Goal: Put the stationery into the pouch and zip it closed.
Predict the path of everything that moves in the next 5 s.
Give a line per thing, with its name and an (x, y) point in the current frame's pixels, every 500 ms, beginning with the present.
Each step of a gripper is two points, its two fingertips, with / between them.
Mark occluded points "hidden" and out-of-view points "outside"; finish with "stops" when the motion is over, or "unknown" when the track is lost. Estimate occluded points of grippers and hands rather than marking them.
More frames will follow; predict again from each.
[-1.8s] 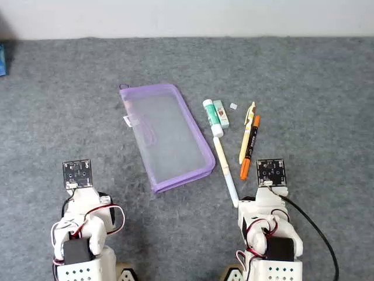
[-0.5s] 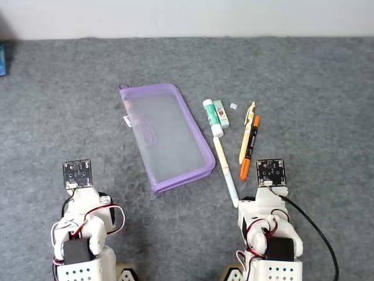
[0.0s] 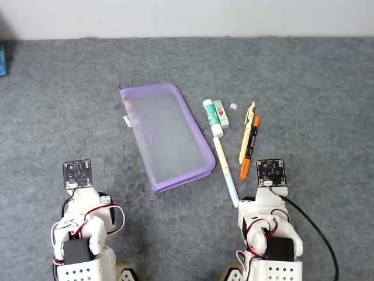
left gripper: (104, 198)/(98, 197) (104, 198)/(98, 197) (104, 198)/(98, 197) (104, 198)/(98, 197) (104, 198)/(98, 197) (106, 198)/(101, 197) (119, 197)/(113, 195) (111, 191)/(105, 187) (97, 177)/(82, 169) (134, 172)/(115, 155) (175, 186)/(152, 164)

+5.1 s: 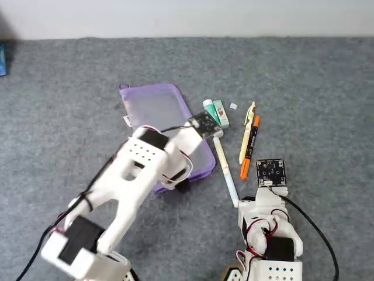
purple mesh zipper pouch: (167, 137) (167, 134) (167, 133) (164, 144) (162, 154) (163, 153) (164, 153) (171, 162) (176, 168) stops
left gripper: (183, 190)/(159, 167) (177, 175)/(156, 154) (171, 162)/(153, 144) (167, 160)/(147, 143) (163, 158)/(142, 142) (154, 151)/(132, 136) (122, 109)/(99, 104) (133, 114)/(111, 106) (145, 116)/(124, 105) (138, 116)/(117, 106) (118, 118)/(97, 111)
right gripper: (245, 200)/(252, 200) (245, 200)/(252, 200) (246, 198)/(252, 198) (248, 187)/(254, 187) (251, 177)/(256, 177) (251, 176)/(256, 176) (251, 176)/(256, 176) (251, 177)/(256, 177) (251, 178)/(256, 178) stops

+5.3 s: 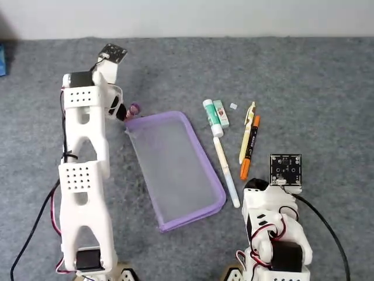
purple mesh zipper pouch: (175, 170) (177, 170) (182, 173) (184, 165) (186, 158) (190, 128) (195, 85) (197, 130) (211, 183) (212, 196) (212, 196)
left gripper: (123, 119)/(103, 110) (132, 116)/(118, 109) (139, 119)/(132, 115) (144, 110)/(138, 106) (150, 101)/(144, 97) (163, 81)/(157, 77) (181, 55)/(175, 50) (192, 76)/(186, 71) (160, 89)/(154, 84) (132, 102)/(125, 98) (120, 118)/(114, 115)
right gripper: (252, 180)/(257, 180) (252, 180)/(257, 180) (252, 180)/(257, 180) (257, 171)/(263, 171) (263, 163)/(268, 163) (274, 158)/(280, 158) (290, 156)/(295, 155) (271, 125)/(278, 123) (254, 153)/(264, 149) (250, 186)/(264, 180) (265, 200)/(280, 193)

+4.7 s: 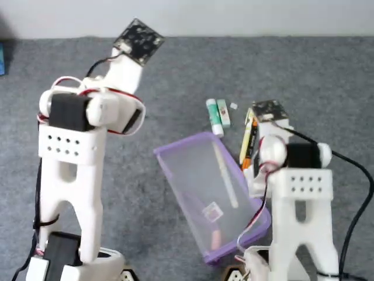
purple mesh zipper pouch: (212, 196) (212, 196) (199, 194) (174, 191) (174, 191) (174, 191) (148, 175) (134, 167) (127, 163) (121, 159) (121, 159)
left gripper: (127, 114)/(121, 110) (115, 121)/(109, 118) (115, 121)/(109, 118) (115, 121)/(108, 118) (102, 127)/(95, 124) (85, 128)/(78, 126) (77, 130)/(70, 128) (61, 135)/(54, 133) (49, 142)/(41, 140) (51, 146)/(44, 145) (51, 146)/(44, 145)
right gripper: (257, 192)/(273, 186) (270, 206)/(285, 198) (247, 233)/(259, 215) (214, 185)/(228, 170) (222, 192)/(235, 178) (223, 215)/(233, 199) (194, 204)/(205, 188) (183, 201)/(195, 184) (168, 203)/(179, 186) (164, 200)/(174, 184) (158, 206)/(166, 190)

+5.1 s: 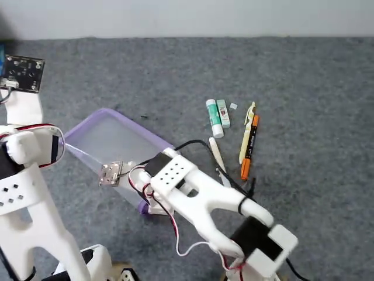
purple mesh zipper pouch: (121, 159) (120, 158) (118, 155) (117, 146) (119, 131) (129, 145) (137, 164) (137, 164) (137, 164) (137, 164) (137, 158)
left gripper: (51, 146)/(44, 145) (40, 149)/(33, 148) (38, 151)/(31, 150) (36, 155)/(29, 155) (36, 154)/(29, 154) (36, 154)/(29, 154) (35, 155)/(28, 155) (31, 157)/(24, 157) (25, 160)/(18, 160) (20, 163)/(13, 164) (17, 164)/(10, 165)
right gripper: (158, 207)/(165, 191) (156, 206)/(161, 197) (153, 201)/(157, 194) (151, 188)/(155, 182) (147, 160)/(151, 154) (147, 148)/(153, 137) (163, 177)/(172, 160) (176, 204)/(186, 187) (178, 208)/(185, 194) (179, 212)/(184, 201) (179, 203)/(183, 194)

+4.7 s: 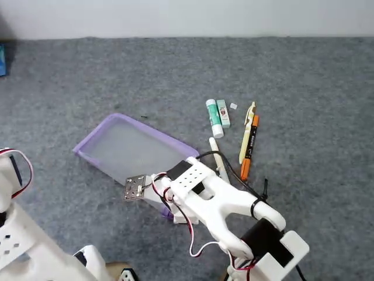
purple mesh zipper pouch: (137, 164) (138, 153) (139, 143) (141, 138) (131, 123) (141, 143) (144, 142) (140, 133) (133, 122) (129, 116) (129, 116)
left gripper: (17, 164)/(10, 165) (17, 164)/(10, 165) (18, 164)/(11, 166) (18, 164)/(11, 166) (18, 164)/(11, 166) (29, 164)/(22, 164) (33, 167)/(26, 168) (43, 167)/(36, 168) (56, 167)/(48, 167) (76, 167)/(66, 166) (114, 171)/(97, 165)
right gripper: (180, 214)/(184, 205) (178, 194)/(181, 185) (176, 173)/(179, 166) (162, 130)/(165, 123) (146, 104)/(149, 97) (157, 128)/(160, 121) (165, 118)/(168, 112) (173, 114)/(181, 103) (184, 112)/(199, 96) (191, 112)/(210, 92) (191, 112)/(211, 92)

